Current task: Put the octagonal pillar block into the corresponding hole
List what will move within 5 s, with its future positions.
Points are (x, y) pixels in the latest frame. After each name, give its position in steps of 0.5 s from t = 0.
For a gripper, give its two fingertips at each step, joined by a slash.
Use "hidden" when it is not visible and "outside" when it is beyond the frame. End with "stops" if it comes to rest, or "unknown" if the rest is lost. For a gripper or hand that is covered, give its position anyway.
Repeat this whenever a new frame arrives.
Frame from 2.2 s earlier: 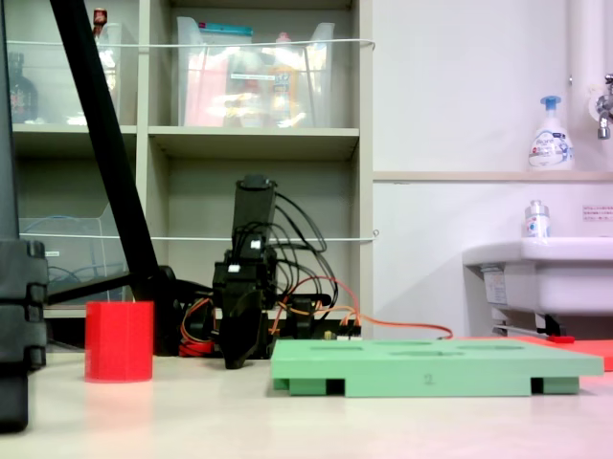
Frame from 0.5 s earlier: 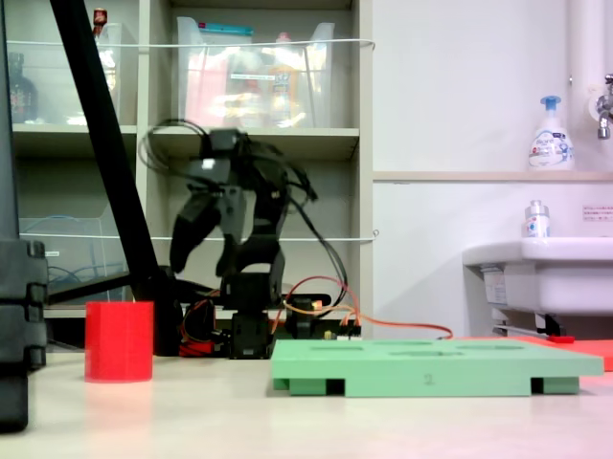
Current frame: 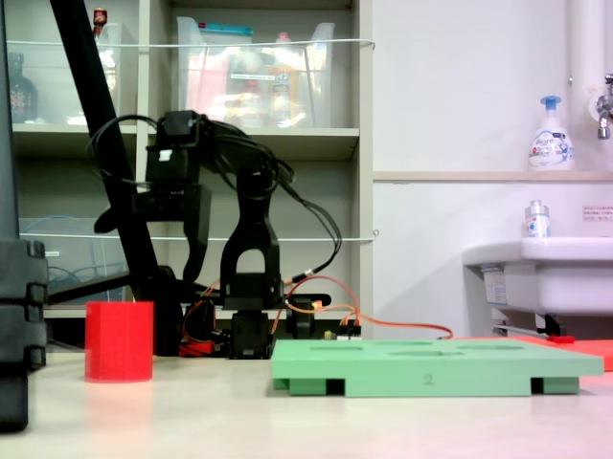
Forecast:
red octagonal pillar block: (119, 341) (119, 341) (121, 341) (131, 340) (134, 334) (181, 296) (304, 272) (412, 287) (454, 296) (477, 305) (486, 314)
black robot gripper: (97, 229)/(188, 282) (74, 265)/(180, 318) (56, 306)/(173, 347) (85, 324)/(170, 344) (94, 317)/(174, 332) (151, 278)/(225, 288) (272, 259)/(345, 262) (376, 280)/(449, 271) (415, 295)/(488, 275) (437, 308)/(509, 283) (446, 318)/(518, 295)

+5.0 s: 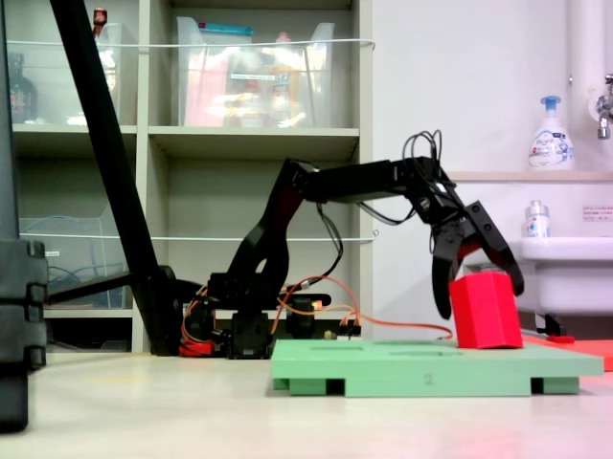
red octagonal pillar block: (486, 314) (486, 314) (488, 317) (492, 335) stops
black robot gripper: (446, 318)/(518, 295) (443, 317)/(515, 298) (445, 320)/(517, 303) (449, 333)/(528, 317) (427, 205)/(458, 199) (312, 183)/(320, 183) (221, 262)/(230, 262) (252, 350)/(259, 350) (255, 367)/(261, 367) (248, 368)/(254, 367) (247, 368)/(253, 367)

